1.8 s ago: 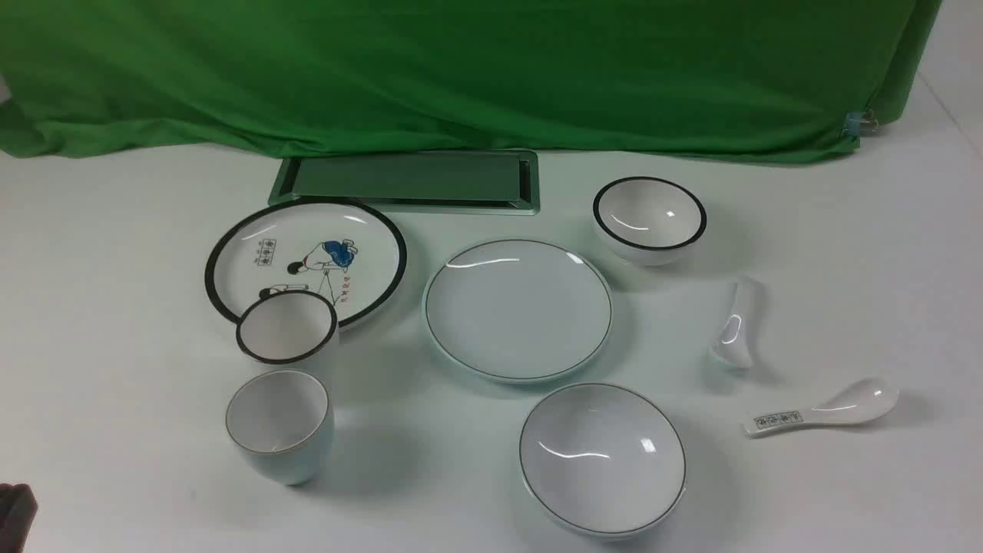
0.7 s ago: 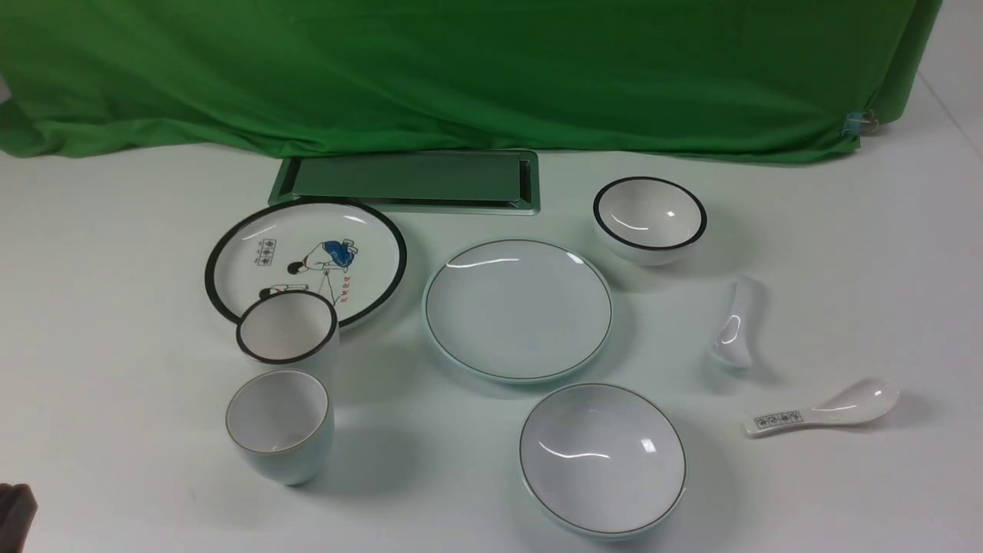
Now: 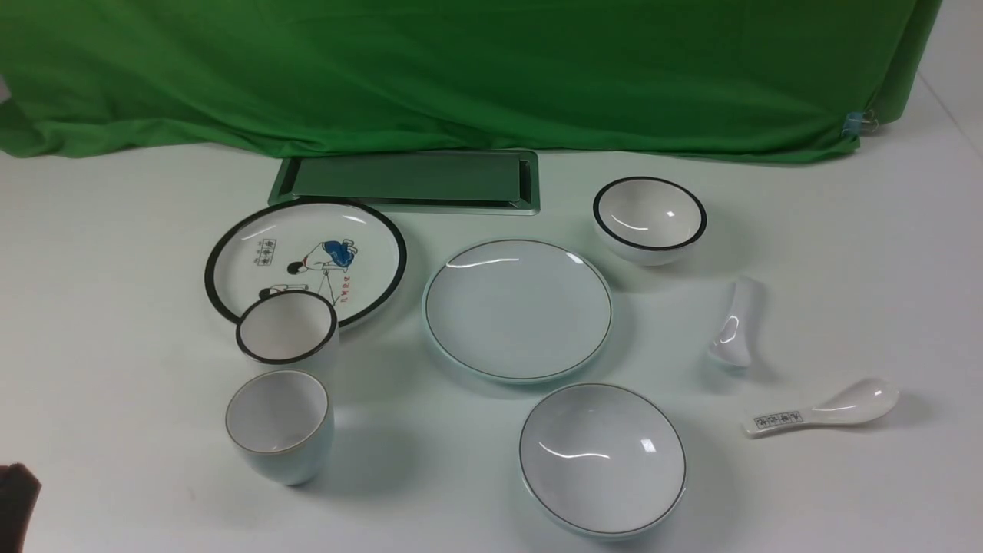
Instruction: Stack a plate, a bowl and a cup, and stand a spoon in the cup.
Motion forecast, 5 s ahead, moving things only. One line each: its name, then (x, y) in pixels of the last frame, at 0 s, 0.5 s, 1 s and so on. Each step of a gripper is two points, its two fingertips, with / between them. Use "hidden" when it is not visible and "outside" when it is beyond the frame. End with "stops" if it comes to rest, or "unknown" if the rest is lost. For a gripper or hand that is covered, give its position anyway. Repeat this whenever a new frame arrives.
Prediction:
pale blue bowl: (602, 461) (602, 461) (602, 461) (602, 461) (602, 461) (596, 472) (542, 358) (511, 291) stops
robot's left gripper: (15, 482)/(16, 482) outside outside (75, 376)/(76, 377) (265, 428)/(266, 429) (293, 378)/(294, 378) (289, 361)/(290, 362) (288, 360)/(289, 361) (193, 376)/(229, 392) (134, 412)/(216, 429) (210, 411)/(257, 414)
robot's right gripper: outside outside outside (954, 356)/(956, 355) (686, 428)/(710, 404) (636, 435)/(647, 427) (576, 255)/(582, 251) (561, 270)/(567, 267) (563, 261)/(608, 240) (637, 207)/(680, 180) (660, 235)/(698, 208)

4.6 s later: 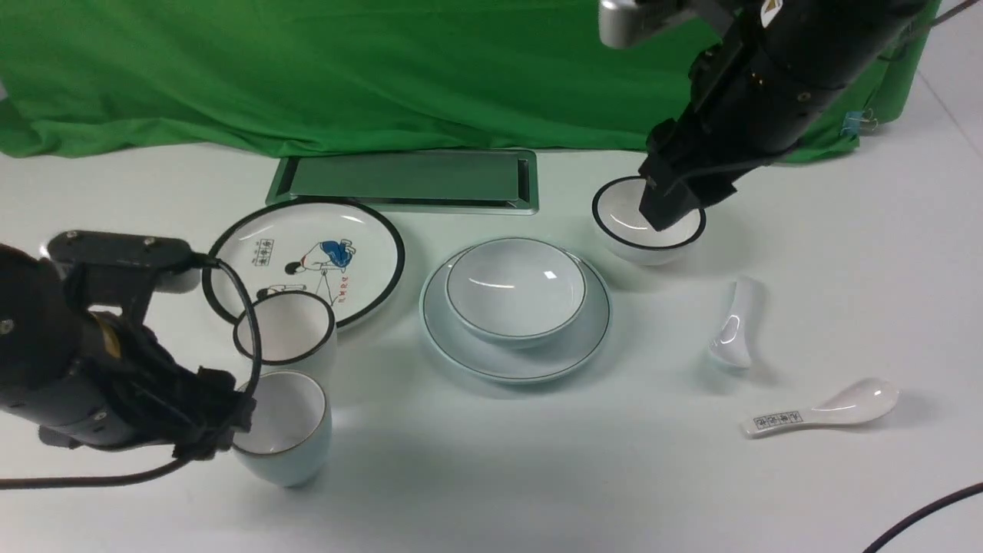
pale blue cup: (280, 427) (285, 434) (291, 441) (367, 342) (460, 250) (508, 276) (518, 281) stops
plain pale blue spoon: (734, 326) (734, 326) (734, 326) (734, 326) (734, 326) (734, 326) (734, 326) (734, 326) (760, 301) (611, 89) (550, 158)
robot's left gripper: (146, 423)/(223, 434) (213, 410)/(256, 413) (246, 427)/(279, 430) (301, 291)/(304, 292) (471, 230)/(474, 230) (485, 254)/(494, 258) (399, 61)/(444, 81) (304, 139)/(304, 139) (255, 249)/(255, 249) (256, 255)/(256, 255) (261, 242)/(261, 243)
robot's right gripper: (651, 212)/(692, 184) (661, 234)/(697, 207) (659, 228)/(693, 202) (694, 189)/(731, 160) (769, 139)/(811, 104) (814, 258)/(857, 224) (776, 240)/(838, 227) (703, 309)/(756, 306) (729, 277)/(746, 275) (581, 54)/(599, 46) (497, 135)/(513, 130)

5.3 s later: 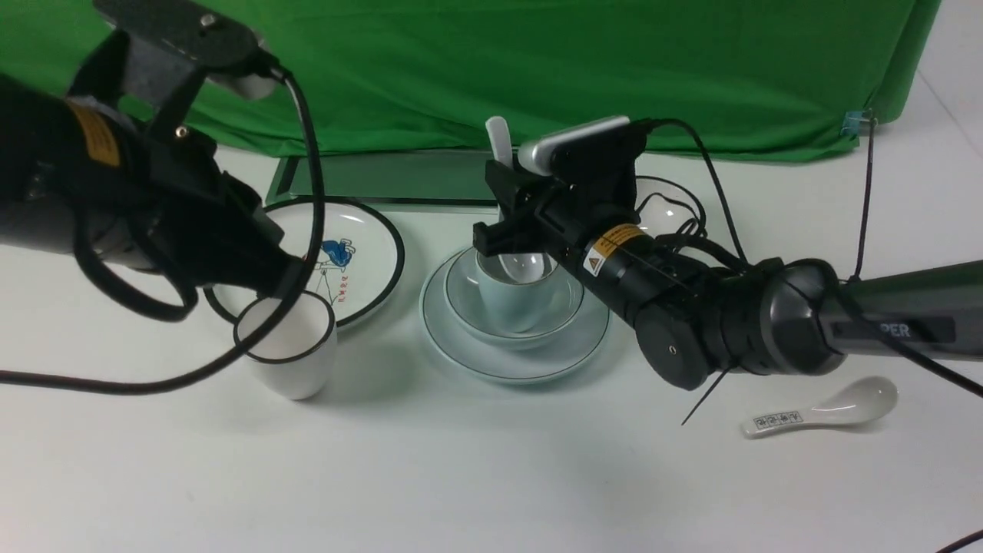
plain pale blue spoon: (513, 204) (512, 215) (510, 227) stops
robot's left gripper: (264, 239)/(264, 239) (171, 280)/(171, 280) (5, 412)/(5, 412) outside outside outside outside outside outside outside/(1, 413) outside
robot's right gripper: (492, 169)/(509, 163) (523, 103)/(537, 99) (714, 45)/(715, 44) (870, 164)/(873, 160) (869, 166)/(880, 156) (971, 314)/(974, 313) outside outside outside stops

